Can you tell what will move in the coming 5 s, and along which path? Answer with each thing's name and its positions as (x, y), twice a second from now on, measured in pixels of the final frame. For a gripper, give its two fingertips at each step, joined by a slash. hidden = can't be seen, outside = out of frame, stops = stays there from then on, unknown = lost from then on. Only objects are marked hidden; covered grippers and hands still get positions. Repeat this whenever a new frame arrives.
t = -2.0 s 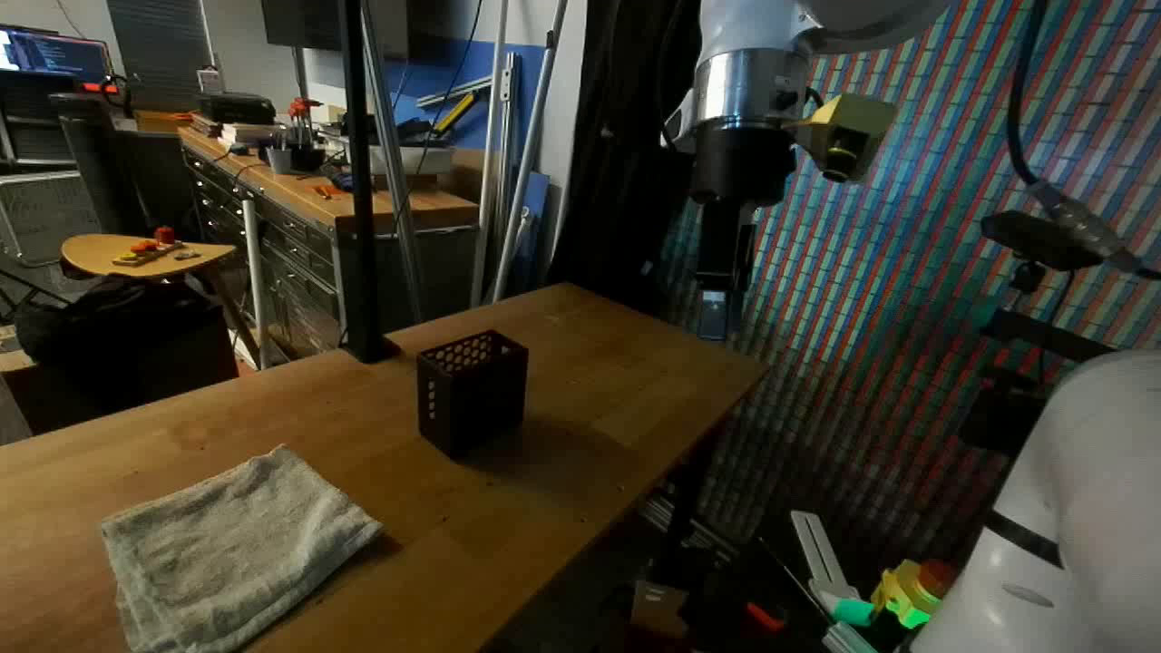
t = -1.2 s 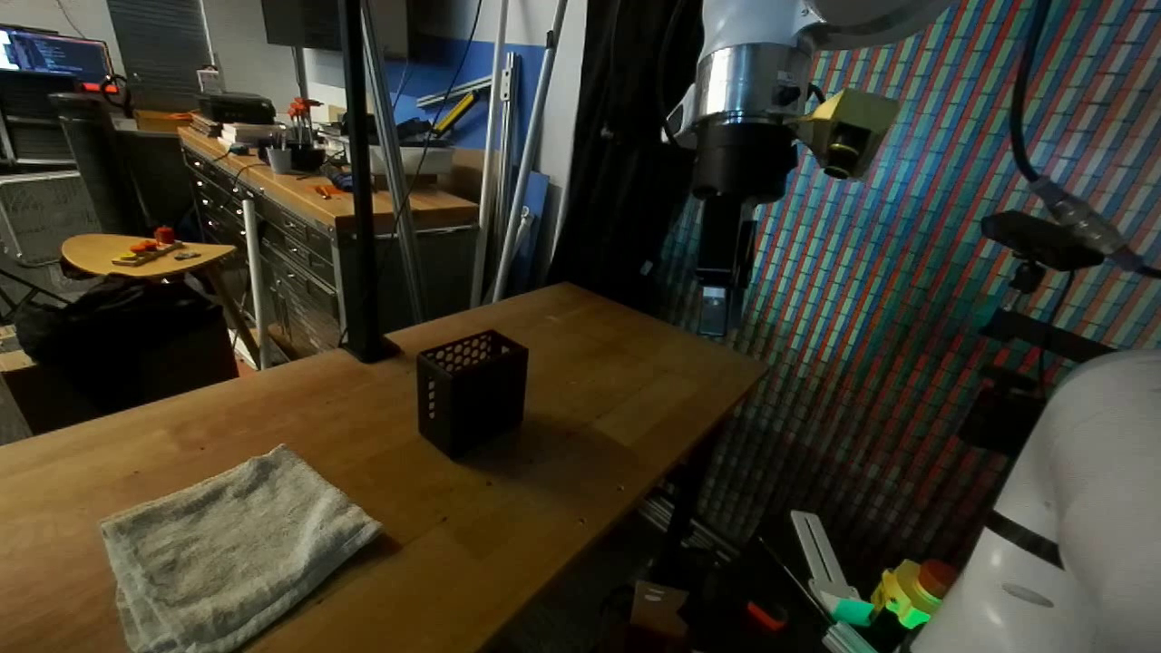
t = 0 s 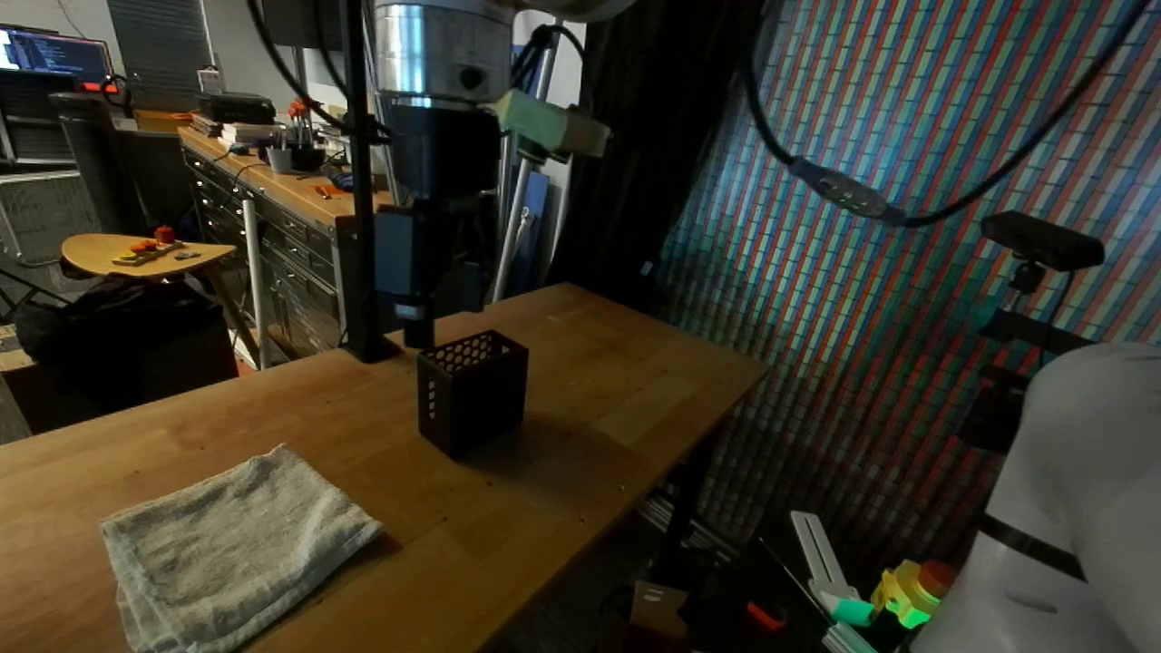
light grey towel: (232, 550) (232, 550) (232, 550) (232, 550) (232, 550) (232, 553) (218, 566) (187, 586) (189, 572) (297, 458) (429, 358)
gripper: (472, 309)/(426, 343) (364, 299)/(315, 339) (304, 328)/(255, 371) (265, 389)/(217, 440) (237, 442)/(198, 502) (237, 506)/(207, 572) (211, 557)/(193, 602) (139, 564)/(129, 579) (141, 526)/(129, 541) (244, 412)/(233, 422) (418, 308)/(410, 314)

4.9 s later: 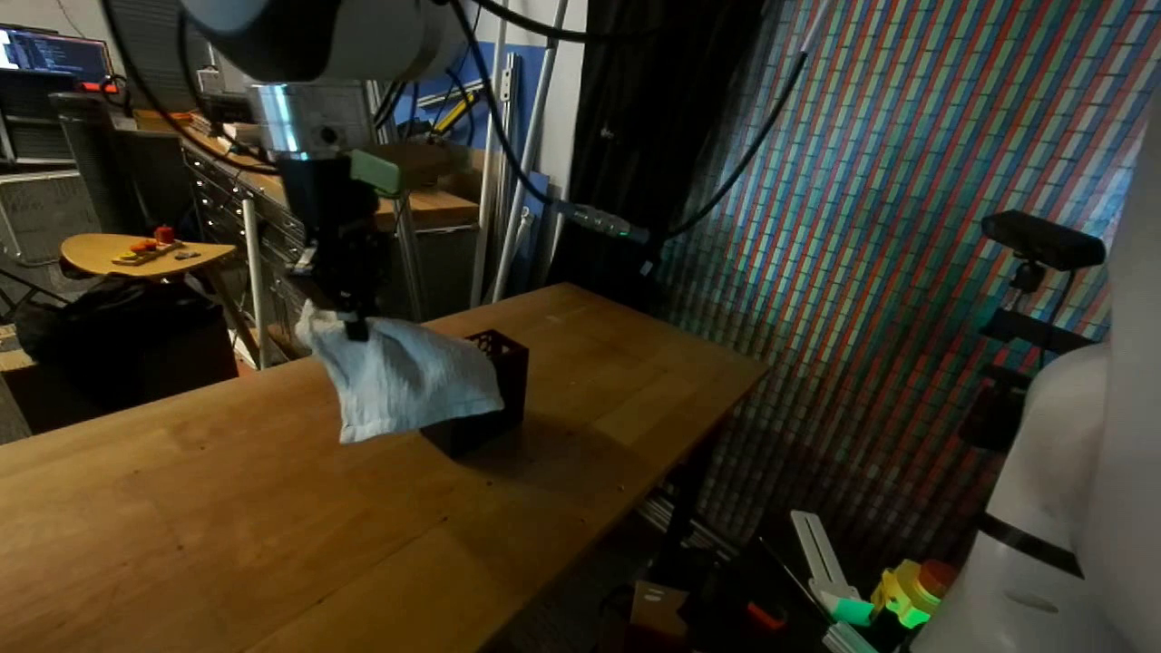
light grey towel: (399, 375) (505, 316) (508, 319) (501, 341) (486, 368) (480, 377) (472, 391) stops
gripper: (375, 329)/(367, 335) (488, 280)/(481, 285) (491, 286)/(485, 290) (491, 308)/(484, 311) (488, 348)/(480, 351) (484, 365)/(477, 368) (473, 418)/(466, 423) (475, 417)/(468, 421) (495, 363)/(473, 377) (509, 320)/(475, 341) (542, 352)/(505, 370)

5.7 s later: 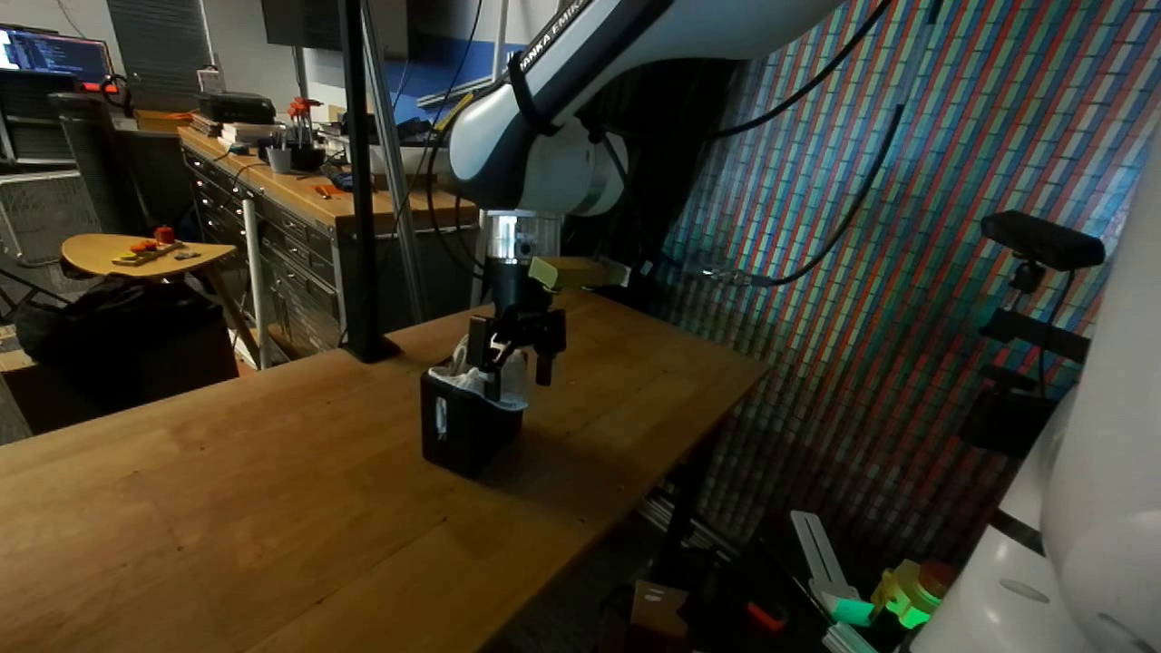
light grey towel: (477, 394) (470, 394) (465, 393) (463, 391) (463, 387) (463, 381) (463, 379) (461, 376) (461, 381) (461, 393) (461, 401)
gripper: (543, 386)/(497, 401) (523, 396)/(475, 405) (507, 412)/(476, 418) (490, 413)/(486, 414) (501, 369)/(497, 372) (489, 349)/(484, 352) (491, 346)/(487, 349) (481, 332)/(477, 335) (468, 342)/(464, 345) (471, 364)/(467, 367) (478, 385)/(474, 388)

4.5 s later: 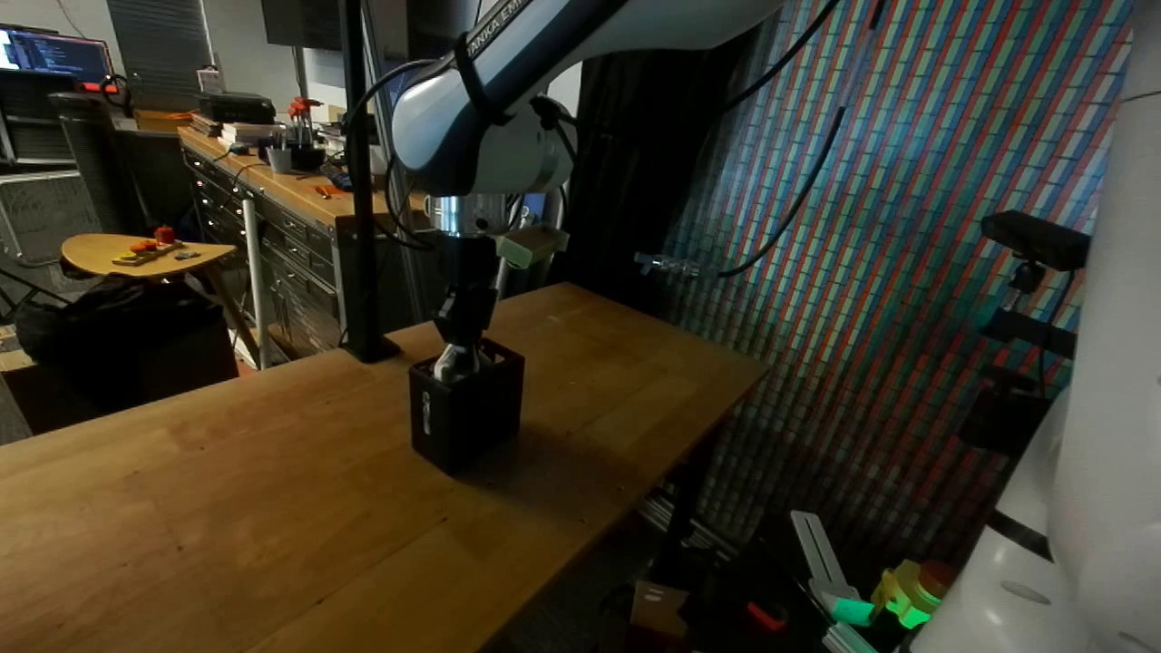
gripper: (471, 365)/(468, 368) (478, 387)/(474, 390) (472, 405)/(468, 408) (467, 418)/(463, 421) (467, 418)/(461, 423) (476, 385)/(455, 400) (475, 356)/(443, 376) (471, 357)/(444, 374) (475, 355)/(447, 373) (464, 364)/(455, 369) (462, 372)/(459, 374)

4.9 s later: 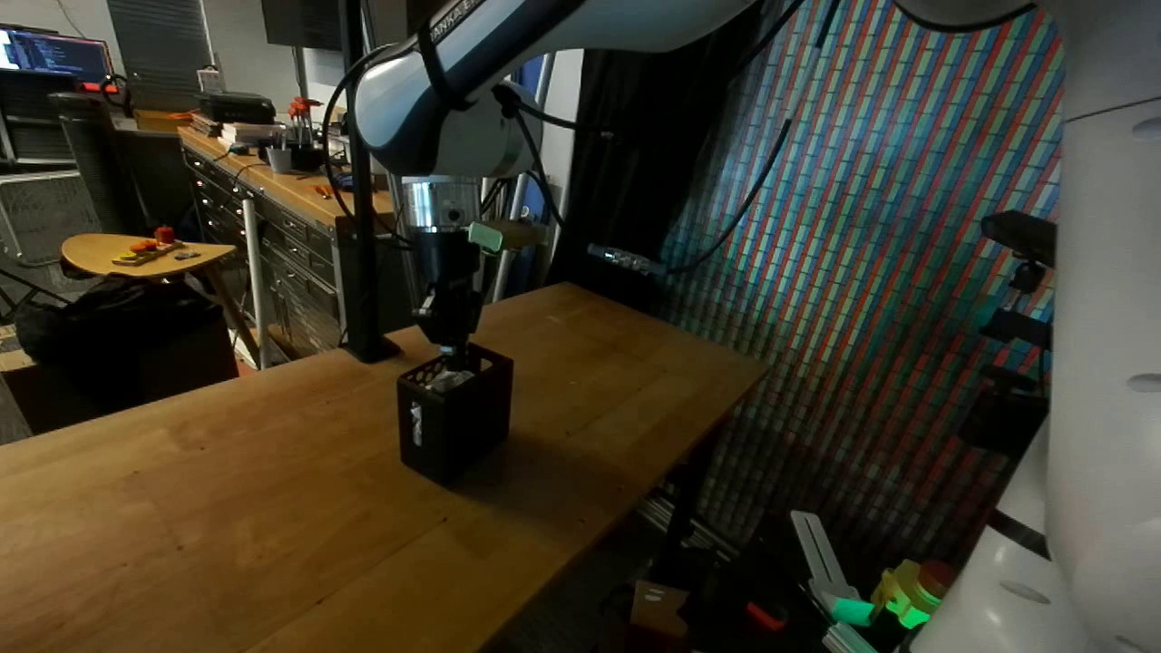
gripper: (461, 370)/(459, 372) (461, 372)/(458, 374) (460, 383)/(457, 385) (455, 415)/(452, 417) (456, 421)/(452, 423) (462, 380)/(457, 383) (466, 351)/(450, 360) (469, 363)/(454, 372) (476, 376)/(463, 384) stops

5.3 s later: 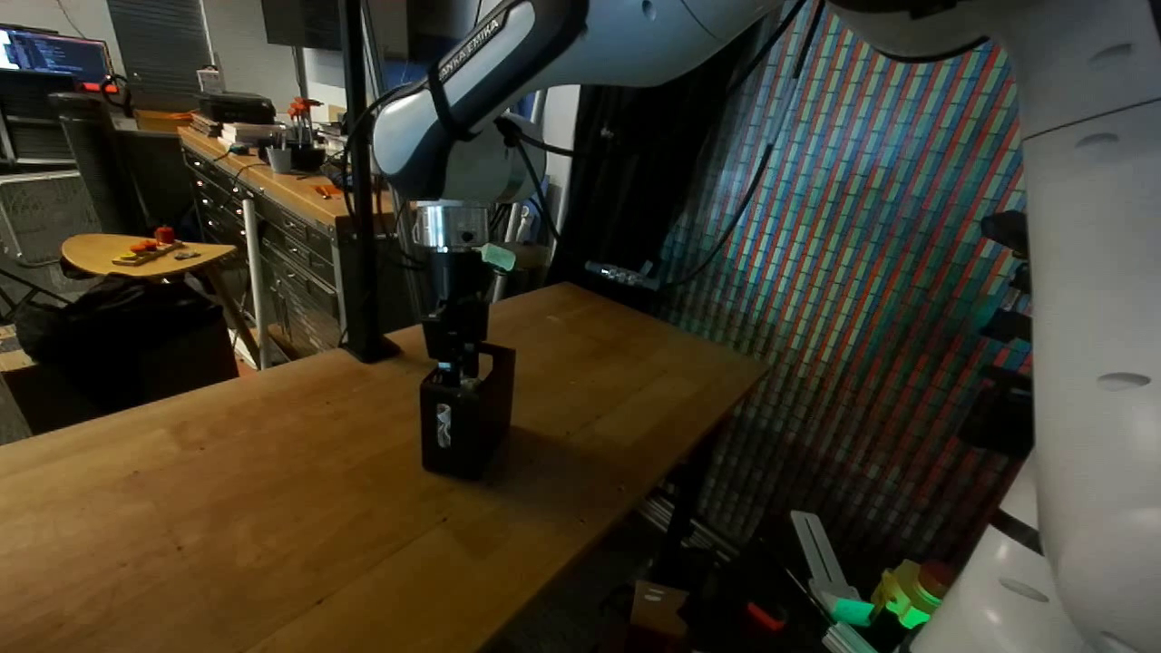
light grey towel: (463, 417) (460, 419) (459, 420) (463, 422) (469, 422) (475, 419) (480, 415) (486, 409) (494, 397) (495, 379) (495, 354)
black perforated holder box: (466, 410) (463, 410) (463, 411) (467, 413) (473, 415) (478, 414) (482, 413) (488, 412) stops
gripper: (473, 376)/(455, 387) (462, 386)/(441, 399) (463, 391)/(442, 405) (471, 401)/(450, 414) (478, 421)/(468, 426) (480, 429)/(476, 431) (484, 415)/(480, 417) (499, 384)/(495, 386) (504, 368)/(501, 370) (508, 336)/(504, 339) (504, 286)/(500, 289)

